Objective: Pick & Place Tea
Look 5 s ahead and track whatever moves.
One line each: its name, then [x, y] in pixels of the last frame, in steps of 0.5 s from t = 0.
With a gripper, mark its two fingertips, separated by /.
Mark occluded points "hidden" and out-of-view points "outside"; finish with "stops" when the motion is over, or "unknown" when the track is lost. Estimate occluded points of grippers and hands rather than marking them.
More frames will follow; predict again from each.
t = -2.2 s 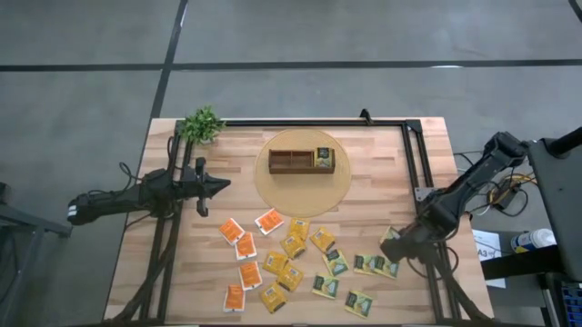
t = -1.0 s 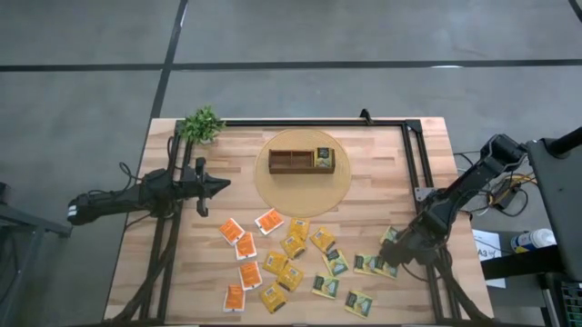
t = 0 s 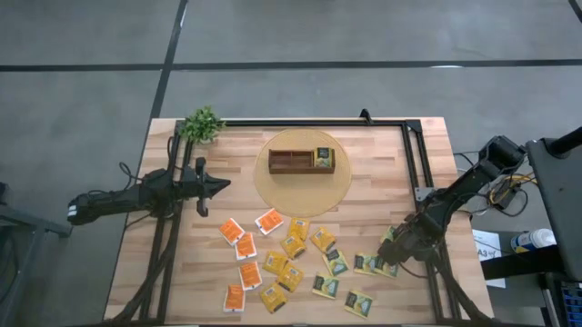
robot's right gripper: [393, 242]/[387, 250] [394, 241]/[390, 246] [391, 244]/[387, 247] [390, 241]/[383, 248] [390, 241]/[383, 248] [390, 241]/[384, 248] [384, 242]/[383, 243] [359, 222]/[359, 222] [333, 175]/[333, 175] [332, 138]/[332, 138] [325, 142]/[325, 142]

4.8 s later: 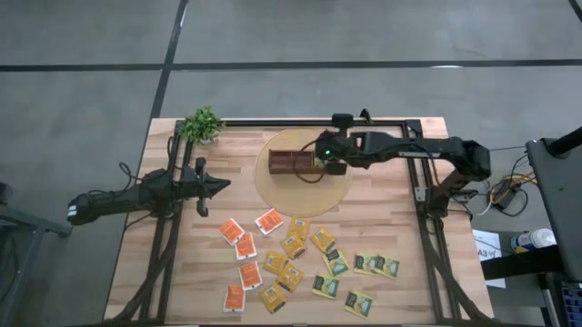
robot's right gripper: [329, 138]/[329, 138] [323, 146]/[323, 146] [323, 146]/[323, 146] [324, 149]/[324, 149] [322, 153]/[322, 152] [323, 154]/[323, 149] [328, 154]/[328, 147] [338, 145]/[338, 138] [331, 162]/[330, 156] [332, 174]/[331, 170] [347, 193]/[345, 188]

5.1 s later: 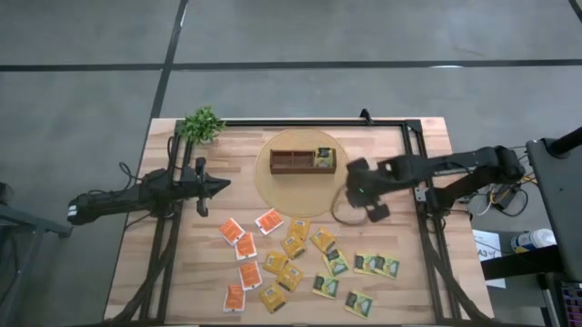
green tea bag: [386, 266] [386, 266] [386, 266] hidden hidden hidden hidden hidden hidden [336, 179] [328, 159]
robot's right gripper: [356, 199]/[354, 194] [387, 234]/[382, 229] [397, 255]/[390, 250] [388, 263]/[379, 258] [385, 263]/[376, 260] [383, 265]/[374, 261] [380, 263]/[378, 262] [375, 249]/[375, 249] [350, 217]/[350, 217] [334, 162]/[334, 162] [328, 150]/[328, 150]

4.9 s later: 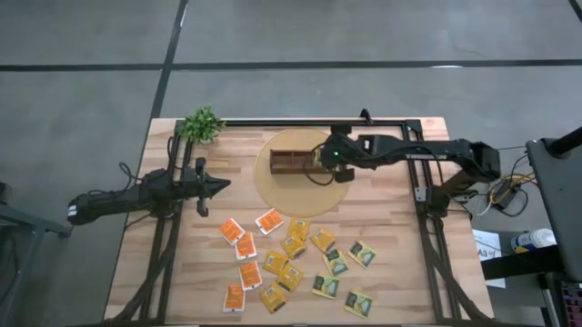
robot's right gripper: [329, 149]/[329, 149] [322, 148]/[322, 148] [327, 148]/[327, 148] [326, 151]/[326, 151] [326, 152]/[326, 152] [330, 155]/[330, 152] [332, 151]/[331, 145] [333, 137]/[333, 131] [338, 161]/[338, 155] [344, 189]/[342, 183] [359, 210]/[356, 205]

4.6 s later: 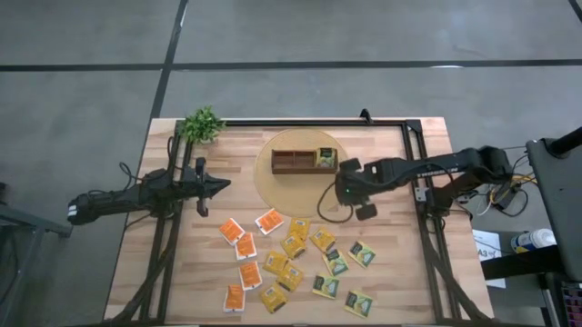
robot's right gripper: [347, 197]/[345, 190] [360, 210]/[357, 204] [344, 190]/[343, 186] [328, 168]/[328, 168] [322, 166]/[322, 166] [320, 165]/[320, 165] [321, 164]/[321, 164] [320, 160]/[320, 160] [320, 159]/[320, 159] [324, 157]/[324, 157] [325, 160]/[325, 160]

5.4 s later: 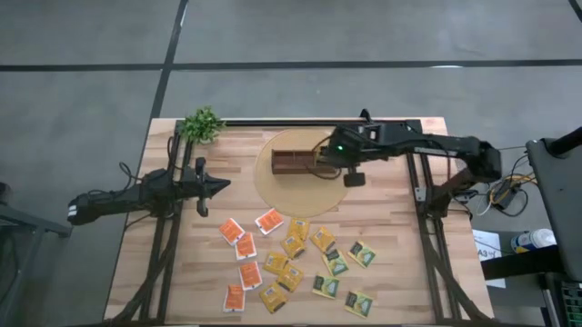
robot's right gripper: [339, 158]/[339, 158] [361, 192]/[361, 192] [368, 225]/[368, 225] [363, 251]/[360, 247] [366, 261]/[357, 254] [361, 253]/[353, 246] [359, 250]/[351, 244] [357, 251]/[349, 245] [355, 251]/[355, 250] [350, 238]/[350, 238] [335, 197]/[335, 197]

